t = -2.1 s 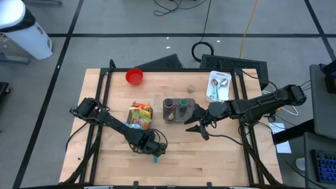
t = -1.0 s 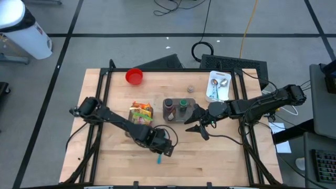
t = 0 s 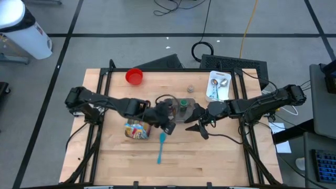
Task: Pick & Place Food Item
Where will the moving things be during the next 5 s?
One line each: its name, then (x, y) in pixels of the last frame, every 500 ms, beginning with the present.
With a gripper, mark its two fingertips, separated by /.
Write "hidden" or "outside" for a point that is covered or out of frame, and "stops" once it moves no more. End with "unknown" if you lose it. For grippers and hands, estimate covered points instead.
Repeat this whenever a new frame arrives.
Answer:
robot's left gripper: (171, 124)/(171, 125) (178, 121)/(182, 125) (179, 125)/(183, 130) (165, 135)/(170, 137) (163, 147)/(169, 148) (160, 152)/(165, 153) (159, 147)/(164, 148) (158, 146)/(164, 147) (159, 145)/(165, 146) (159, 145)/(165, 146) (162, 144)/(168, 145)

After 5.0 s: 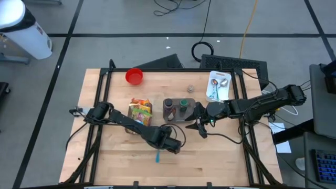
blue plastic spoon: (159, 148) (159, 148) (158, 147) (158, 147) (163, 150) (166, 151) stops
robot's left gripper: (162, 144)/(168, 145) (160, 146)/(166, 147) (154, 152)/(160, 153) (156, 154)/(162, 155) (159, 156)/(160, 156) (162, 154)/(162, 154) (162, 152)/(163, 152) (164, 151)/(166, 152) (164, 146)/(171, 149) (164, 145)/(171, 147) (162, 148)/(169, 151)
robot's right gripper: (185, 127)/(185, 121) (186, 127)/(185, 121) (186, 127)/(185, 121) (186, 127)/(186, 122) (186, 127)/(186, 121) (186, 127)/(186, 121) (185, 127)/(185, 121) (185, 127)/(185, 121) (185, 123)/(185, 117) (184, 120)/(185, 114) (184, 120)/(185, 114)

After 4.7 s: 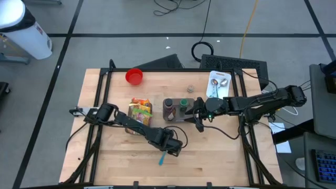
blue plastic spoon: (166, 151) (166, 151) (166, 151) (165, 150) (163, 149) (166, 130) (171, 105) (176, 91) (179, 91) (182, 92) (183, 91)
robot's left gripper: (163, 147)/(170, 150) (162, 148)/(167, 151) (162, 150)/(165, 152) (163, 151)/(164, 151) (161, 148)/(162, 148) (167, 122)/(168, 123) (174, 93)/(175, 93) (178, 89)/(179, 89) (182, 89)/(183, 90) (183, 91)/(184, 92) (184, 93)/(187, 96)
robot's right gripper: (184, 120)/(185, 114) (184, 120)/(185, 114) (184, 120)/(185, 114) (184, 120)/(185, 114) (186, 118)/(187, 112) (191, 106)/(193, 101) (183, 104)/(185, 100) (178, 98)/(181, 95) (178, 98)/(180, 95) stops

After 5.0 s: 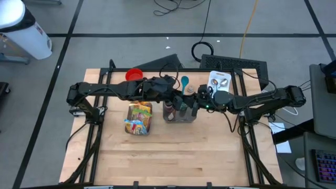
blue plastic spoon: (183, 91) (193, 87) (208, 72) (216, 64) (220, 69) (217, 78) (219, 83) (218, 87) stops
robot's left gripper: (184, 93)/(187, 96) (183, 92)/(185, 96) (158, 78)/(159, 84) (126, 69)/(126, 75) (141, 86)/(139, 90) stops
robot's right gripper: (179, 97)/(179, 97) (188, 91)/(188, 91) (201, 79)/(201, 79) (210, 68)/(210, 68) (217, 74)/(217, 74) (212, 83)/(212, 83) (216, 87)/(216, 87) (217, 89)/(217, 89) (216, 91)/(216, 91) (215, 92)/(216, 92) (214, 90)/(217, 92)

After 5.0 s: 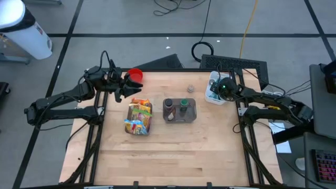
robot's left gripper: (143, 86)/(142, 90) (143, 84)/(142, 89) (142, 76)/(142, 81) (139, 66)/(140, 70) (141, 73)/(141, 78) (144, 76)/(144, 80) (148, 79)/(148, 82) stops
robot's right gripper: (214, 90)/(217, 92) (214, 76)/(217, 77) (216, 65)/(216, 64) (196, 69)/(195, 67) (171, 70)/(173, 67) (181, 78)/(185, 72) (186, 89)/(190, 83) (188, 92)/(191, 86) (188, 89)/(193, 83) (188, 85)/(193, 80) (189, 86)/(194, 81)

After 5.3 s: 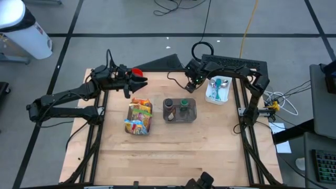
small glass shaker: hidden hidden hidden hidden hidden hidden hidden (191, 78) (183, 84) hidden hidden
robot's left gripper: (148, 79)/(148, 83) (148, 79)/(148, 83) (148, 79)/(148, 83) (148, 79)/(148, 83) (149, 80)/(149, 84) (149, 80)/(149, 84) (149, 80)/(149, 84) (149, 81)/(149, 84) (149, 81)/(149, 85) (149, 84)/(148, 88) (149, 86)/(148, 90)
robot's right gripper: (189, 87)/(193, 82) (191, 88)/(195, 83) (190, 87)/(194, 84) (186, 86)/(191, 82) (187, 86)/(190, 83) (188, 87)/(192, 84) (189, 85)/(193, 82) (192, 76)/(196, 74) (186, 82)/(189, 78) (178, 100)/(180, 95) (175, 110)/(176, 105)

